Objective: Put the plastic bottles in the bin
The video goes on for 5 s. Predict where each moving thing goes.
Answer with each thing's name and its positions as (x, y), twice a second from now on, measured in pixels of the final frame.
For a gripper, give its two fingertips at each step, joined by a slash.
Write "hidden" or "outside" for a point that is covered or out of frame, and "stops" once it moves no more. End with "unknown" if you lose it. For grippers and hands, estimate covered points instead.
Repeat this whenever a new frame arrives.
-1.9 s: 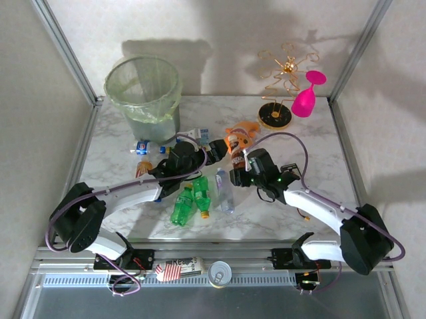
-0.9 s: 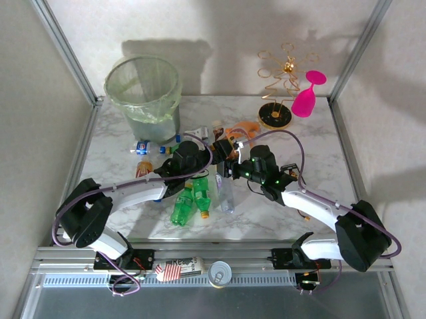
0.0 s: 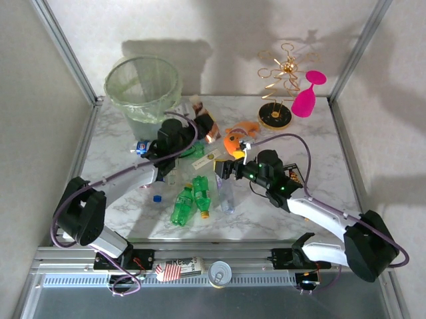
brown coffee bottle: (206, 122) (158, 80) (140, 73) (146, 95) hidden (152, 104) stops
clear bottle with purple label: (225, 191) (225, 191) (225, 191) (225, 191) (225, 191) (225, 191) (225, 189) (226, 186) (226, 183) (229, 171) (233, 157)
robot's left gripper: (204, 120)/(211, 116) (155, 77)/(167, 74) (129, 68)/(141, 64) (127, 82)/(149, 72) (135, 72)/(158, 64) (174, 102)/(194, 100) (179, 147)/(196, 141) (182, 148)/(198, 141) (183, 147)/(199, 140) (201, 146)/(216, 143) (226, 154)/(240, 157)
robot's right gripper: (215, 161)/(232, 154) (221, 155)/(240, 151) (225, 155)/(243, 153) (225, 156)/(244, 154) (222, 161)/(241, 159) (215, 166)/(236, 166) (215, 177)/(232, 177) (216, 179)/(229, 179) (217, 176)/(228, 177) (230, 146)/(240, 148) (233, 130)/(241, 132)

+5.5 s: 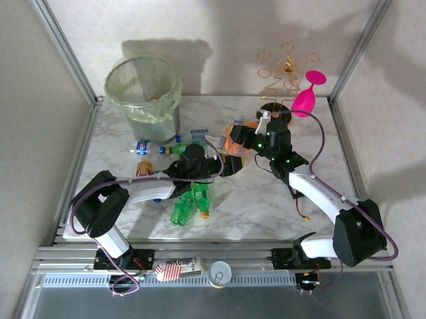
clear bottle with purple label: (236, 143) (228, 137) (211, 126) (183, 109) (154, 92) hidden hidden hidden hidden hidden hidden
robot's left gripper: (236, 158)/(244, 160) (233, 155)/(241, 157) (213, 123)/(222, 124) (160, 83)/(172, 81) (133, 87)/(146, 83) (132, 87)/(155, 78) (158, 90)/(181, 87) (186, 136)/(205, 138) (196, 154)/(214, 158) (200, 152)/(216, 157) (198, 160)/(215, 166)
robot's right gripper: (231, 128)/(239, 130) (235, 124)/(250, 128) (241, 141)/(259, 147) (236, 145)/(252, 151) (235, 148)/(252, 153) (234, 149)/(251, 154) (220, 159)/(236, 164) (225, 154)/(242, 161) (227, 155)/(245, 162) stops

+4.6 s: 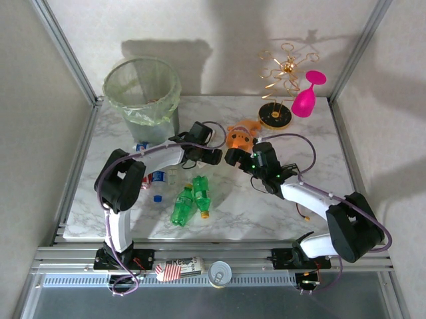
clear bottle with cream label: (206, 159) (204, 159) (202, 156) (204, 133) (185, 94) (144, 50) (138, 68) (142, 93) (140, 94) stops
robot's left gripper: (200, 152)/(217, 157) (198, 160)/(214, 166) (199, 158)/(210, 162) (201, 135)/(213, 138) (181, 85)/(195, 86) (141, 53)/(156, 51) (133, 71)/(148, 67) (127, 72)/(152, 66) (160, 89)/(183, 84) (181, 126)/(202, 123) (174, 143)/(193, 139)
robot's right gripper: (228, 154)/(246, 162) (229, 154)/(246, 161) (229, 154)/(247, 161) (228, 142)/(245, 147) (227, 146)/(243, 149) (226, 149)/(240, 151) (226, 150)/(241, 153) (226, 150)/(240, 153) (214, 165)/(230, 168) (197, 183)/(216, 185) (194, 183)/(210, 186)

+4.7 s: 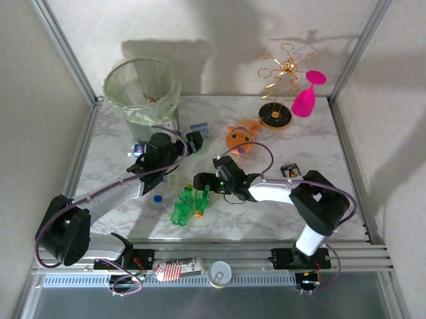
green bottle with yellow cap: (203, 195) (203, 195) (210, 187) (232, 162) (242, 147) (239, 145) (236, 147) (225, 140) (190, 111) (153, 78) (149, 84)
robot's left gripper: (178, 136)/(198, 133) (173, 143)/(193, 138) (175, 142)/(194, 137) (199, 145)/(216, 145) (226, 151)/(241, 158) (233, 150)/(246, 156) (238, 153)/(245, 157) (232, 149)/(239, 152) (191, 115)/(201, 115) (145, 76)/(156, 73) (143, 88)/(158, 84)
robot's right gripper: (195, 183)/(214, 185) (195, 183)/(208, 186) (200, 181)/(210, 183) (229, 142)/(239, 145) (242, 127)/(253, 130) (233, 130)/(242, 132) (231, 133)/(240, 135) (237, 130)/(253, 134) (239, 143)/(257, 148) (232, 151)/(248, 156) (230, 146)/(247, 150)

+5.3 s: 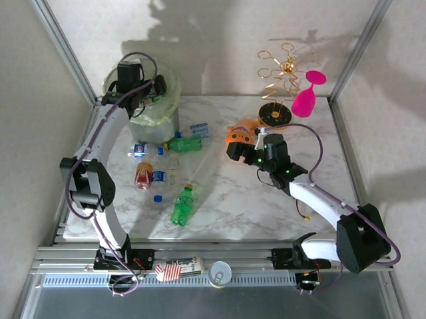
green bottle with yellow cap: (182, 205) (182, 205) (182, 205) (182, 205) (182, 205) (184, 205) (191, 188) (194, 160) (182, 98) (160, 65) (157, 82)
robot's left gripper: (137, 88)/(160, 82) (131, 74)/(155, 67) (148, 115)/(170, 108) (164, 181)/(185, 177) (168, 203)/(190, 202) (174, 207)/(192, 207) (180, 206)/(193, 208) (190, 165)/(203, 164) (177, 100)/(191, 97) (149, 66)/(163, 62) (146, 74)/(160, 71)
robot's right gripper: (229, 147)/(246, 150) (226, 144)/(244, 147) (223, 152)/(242, 153) (224, 150)/(243, 151) (219, 152)/(236, 153) (220, 150)/(237, 151) (220, 150)/(237, 152) (224, 149)/(242, 150) (225, 153)/(242, 153) stops

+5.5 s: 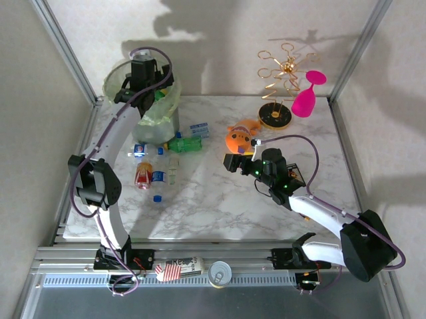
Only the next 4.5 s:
small clear bottle with white cap: (173, 171) (173, 171) (173, 171) (174, 171) (179, 173) (184, 175) (183, 174) (190, 152) (189, 117) (162, 67)
robot's left gripper: (140, 75)/(165, 70) (141, 79)/(167, 73) (149, 134)/(172, 130) (159, 172)/(180, 169) (168, 171)/(188, 169) (173, 177)/(192, 177) (177, 180)/(191, 180) (179, 177)/(192, 177) (189, 126)/(203, 126) (150, 76)/(166, 73)

